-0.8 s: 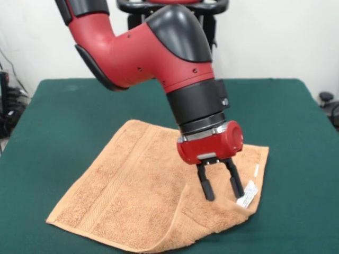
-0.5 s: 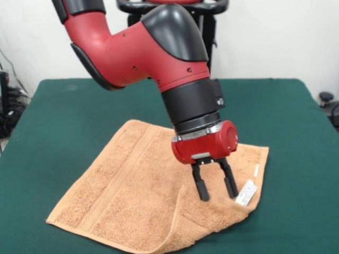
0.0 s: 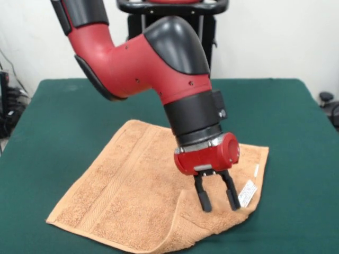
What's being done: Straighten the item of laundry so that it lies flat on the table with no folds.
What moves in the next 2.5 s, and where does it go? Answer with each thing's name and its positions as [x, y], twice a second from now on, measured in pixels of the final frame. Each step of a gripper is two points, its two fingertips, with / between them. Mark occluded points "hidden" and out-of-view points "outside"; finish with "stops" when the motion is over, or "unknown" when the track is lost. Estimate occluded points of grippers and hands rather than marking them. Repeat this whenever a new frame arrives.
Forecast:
gripper: [234, 207]/[213, 208] [242, 221]/[221, 221] [239, 215]/[216, 216] [234, 211]/[210, 213] [195, 194]/[172, 195] [168, 185]/[147, 186]

